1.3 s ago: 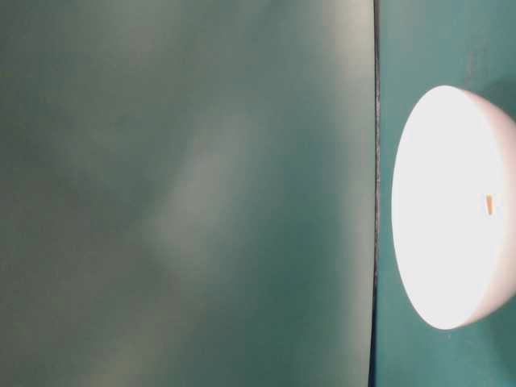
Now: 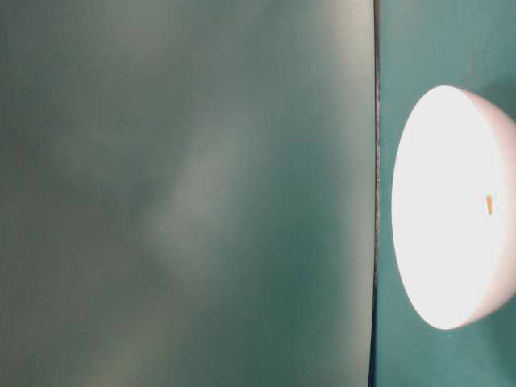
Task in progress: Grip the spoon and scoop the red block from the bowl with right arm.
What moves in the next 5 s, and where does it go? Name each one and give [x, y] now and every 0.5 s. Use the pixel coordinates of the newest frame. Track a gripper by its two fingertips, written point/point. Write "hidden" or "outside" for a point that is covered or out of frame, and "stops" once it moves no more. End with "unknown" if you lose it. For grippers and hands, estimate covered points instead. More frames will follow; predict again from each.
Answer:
red plastic spoon: hidden hidden hidden hidden hidden hidden hidden hidden [462, 30] [247, 105] [252, 115]
robot's right gripper: outside outside outside outside outside outside outside outside outside outside [150, 50]/[189, 49]

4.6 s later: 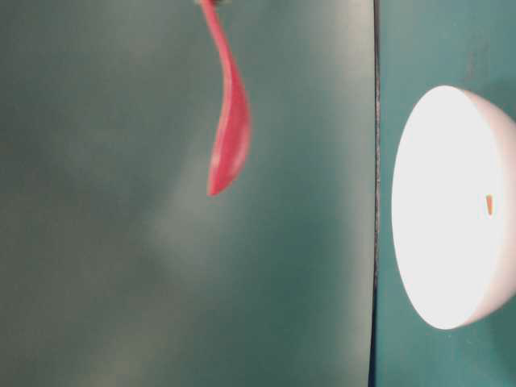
red plastic spoon: [231, 109] [257, 117] [360, 119] [416, 114] [446, 153] [448, 200] [447, 201] [425, 175] [338, 157] [252, 159] [217, 165]
small red block: [497, 205] [497, 205] [497, 205] [497, 205] [493, 242] [484, 289] [476, 278] [441, 236] [340, 210] [251, 211] [219, 216]
robot's right gripper: outside/[210, 2] [182, 56]/[219, 49] [284, 72]/[297, 73] [368, 73]/[362, 78] [398, 126]/[386, 126] [395, 169]/[383, 165] [400, 157]/[387, 154] [394, 120]/[383, 120] [318, 67]/[318, 73] [163, 80]/[184, 88] [164, 79]/[184, 87]

